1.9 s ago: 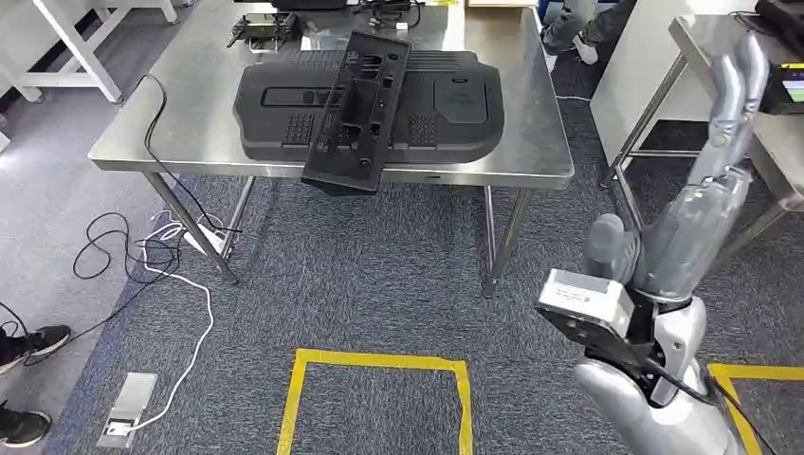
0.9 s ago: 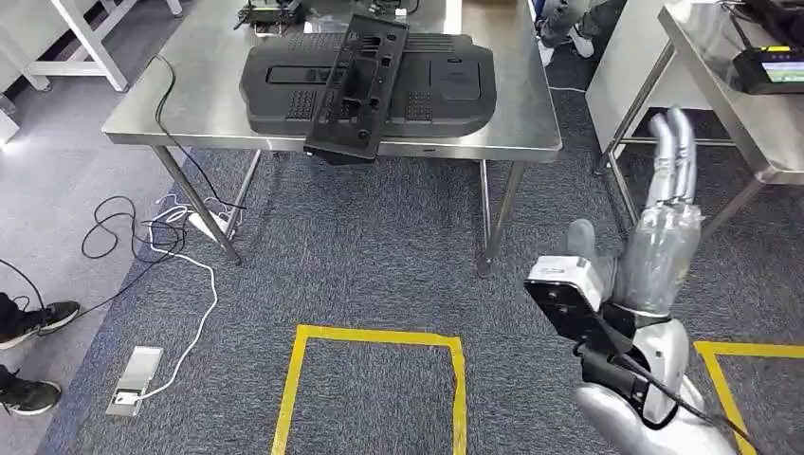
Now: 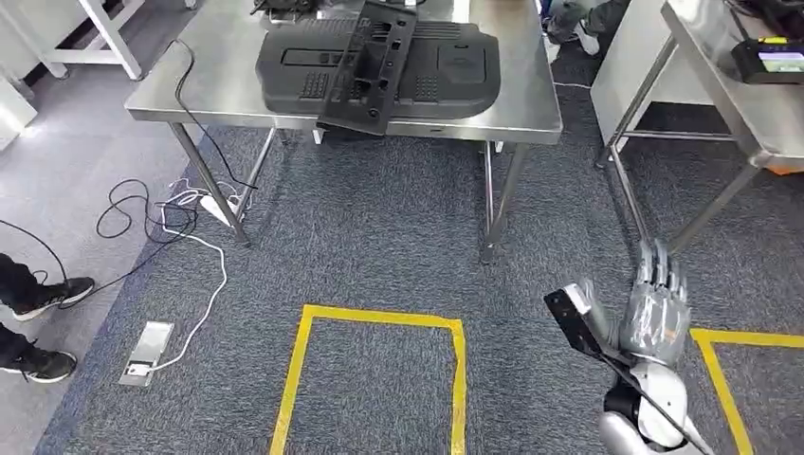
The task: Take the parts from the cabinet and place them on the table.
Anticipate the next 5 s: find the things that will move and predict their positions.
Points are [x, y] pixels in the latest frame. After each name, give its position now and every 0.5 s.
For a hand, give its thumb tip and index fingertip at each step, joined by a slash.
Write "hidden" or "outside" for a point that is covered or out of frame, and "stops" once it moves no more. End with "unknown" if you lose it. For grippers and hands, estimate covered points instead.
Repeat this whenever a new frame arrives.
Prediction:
right robot hand: [585, 282]/[644, 243] [571, 337]/[619, 324] [557, 393]/[593, 405] outside outside outside outside outside outside outside outside
human hand on the left: outside outside outside outside outside outside outside outside outside [70, 91]/[59, 100] [136, 66]/[127, 74]
human hand on the right: outside outside outside outside outside outside outside [81, 53]/[88, 55] [144, 32]/[150, 34] [200, 21]/[206, 22] [262, 8]/[267, 11]

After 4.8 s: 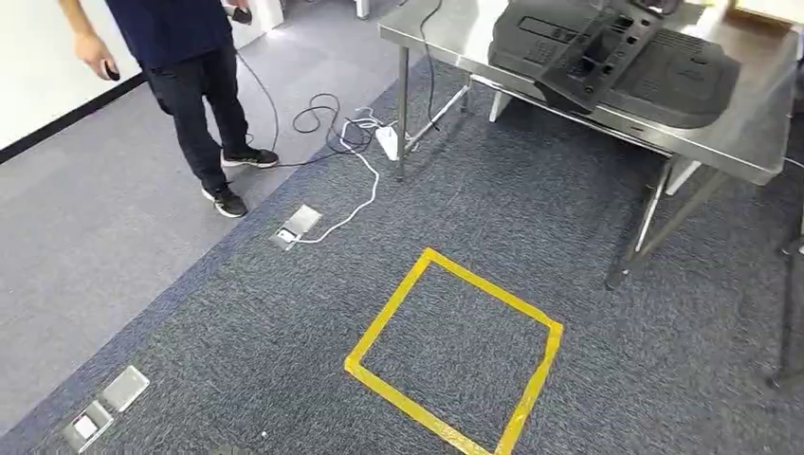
human hand on the left: [116, 70]/[106, 79] [167, 59]/[158, 67] [233, 41]/[224, 49] [296, 31]/[287, 39] [356, 25]/[347, 32] [414, 25]/[405, 31] [471, 29]/[461, 34] [528, 33]/[518, 38] [593, 52]/[581, 55] [659, 70]/[645, 72] outside
human hand on the right: [244, 10]/[249, 13] [289, 5]/[294, 9] outside outside [504, 3]/[509, 6] [544, 9]/[549, 13] [612, 21]/[617, 24] [680, 33]/[685, 35] outside outside outside

